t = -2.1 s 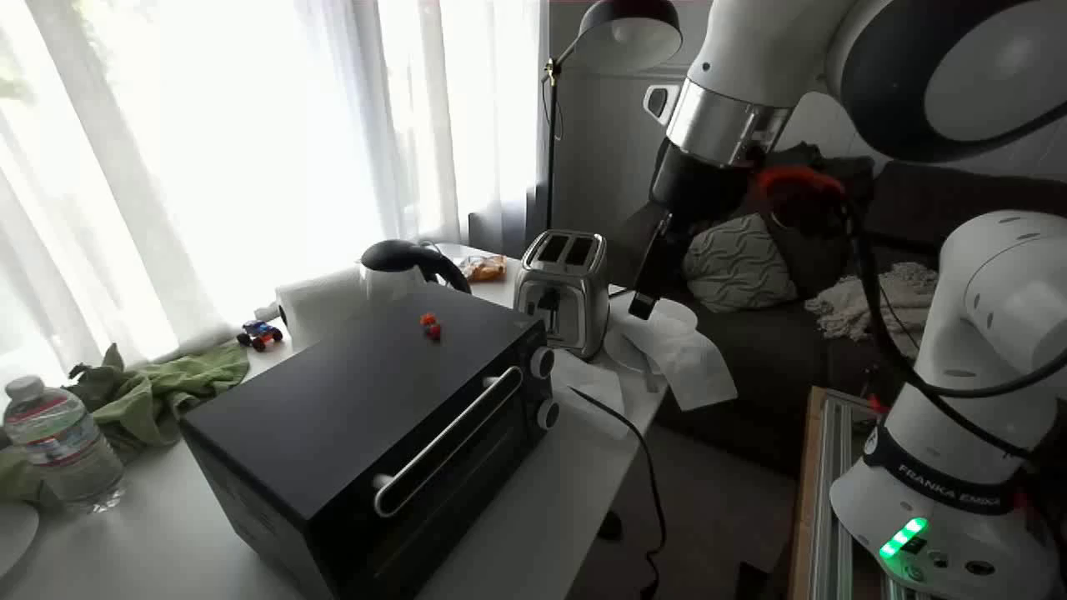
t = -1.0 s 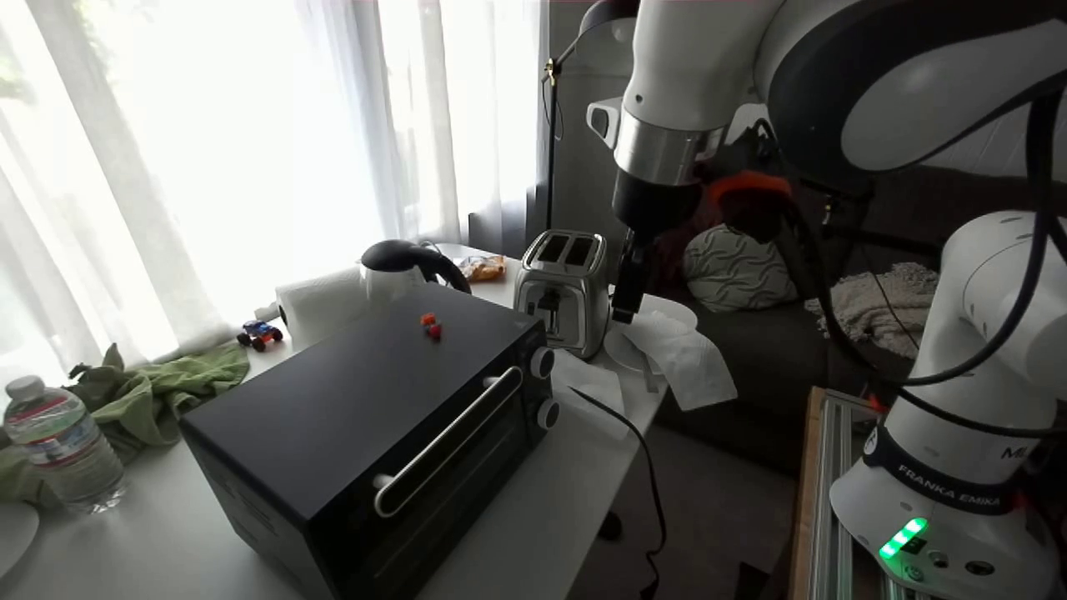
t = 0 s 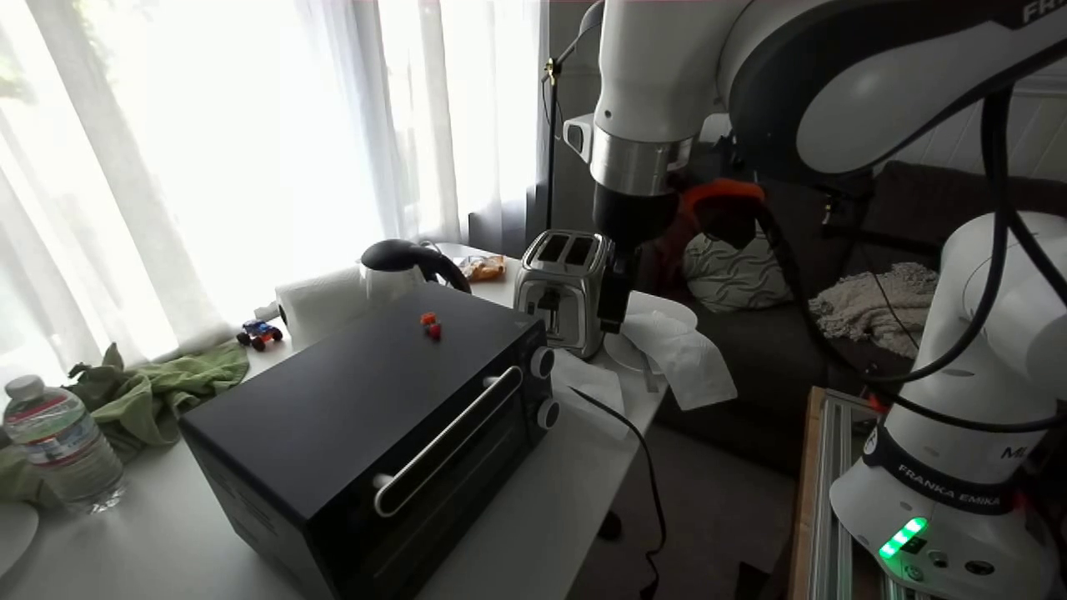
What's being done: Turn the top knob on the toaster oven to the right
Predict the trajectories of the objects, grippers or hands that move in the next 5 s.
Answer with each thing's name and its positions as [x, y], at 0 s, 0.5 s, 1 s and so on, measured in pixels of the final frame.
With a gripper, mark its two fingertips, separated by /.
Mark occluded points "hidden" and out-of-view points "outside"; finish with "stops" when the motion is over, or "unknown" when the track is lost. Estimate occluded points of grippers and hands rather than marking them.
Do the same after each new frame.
gripper: [621, 277]/[608, 326] [622, 285]/[611, 335] [595, 304]/[588, 357] [572, 329]/[563, 382] [558, 343]/[549, 381] [550, 346]/[542, 376] [549, 347]/[541, 380] [549, 350]/[535, 393] [548, 353]/[538, 381] [549, 356]/[535, 380] [555, 371]/[535, 388]

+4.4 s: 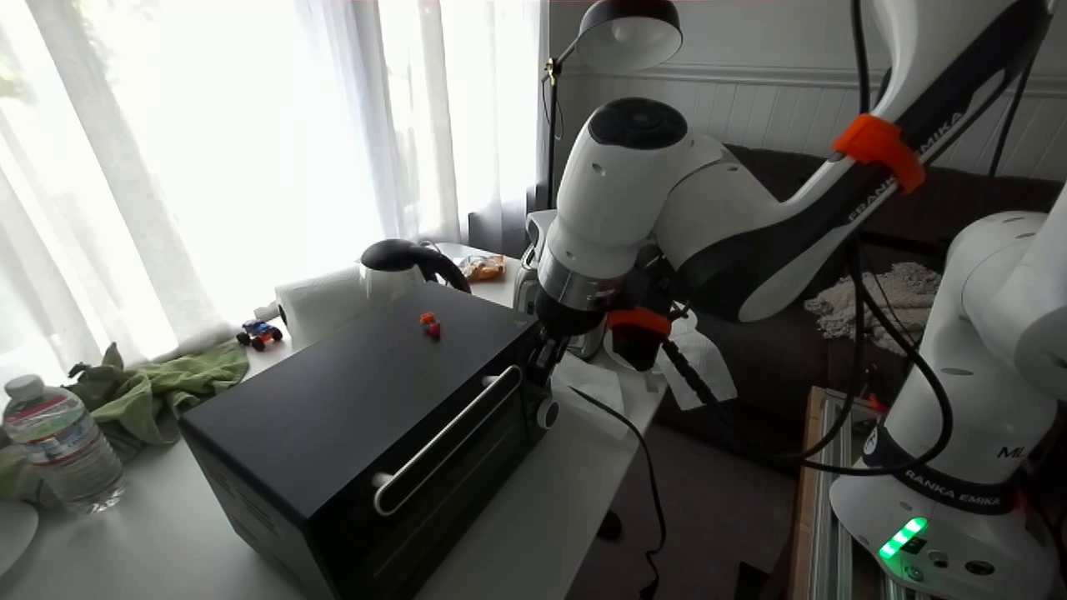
gripper: [549, 355]/[536, 380] [554, 366]/[535, 385] [561, 377]/[537, 394] [581, 351]/[543, 385] [563, 333]/[527, 369] [562, 337]/[529, 376] [554, 342]/[526, 381] [556, 338]/[527, 377] [557, 350]/[532, 382] [552, 358]/[536, 378] [551, 361]/[533, 377]

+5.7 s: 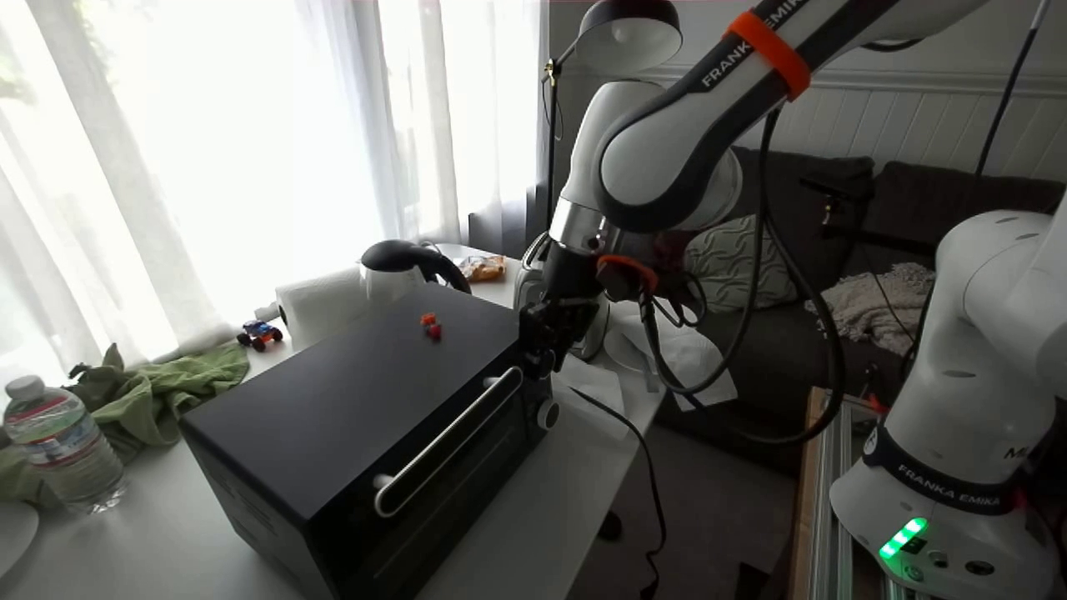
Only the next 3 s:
gripper: [552, 369]/[533, 376] [552, 372]/[532, 374] [552, 374]/[533, 373] [578, 390]/[543, 390] [606, 396]/[570, 410] [617, 373]/[592, 403] [608, 329]/[588, 364]

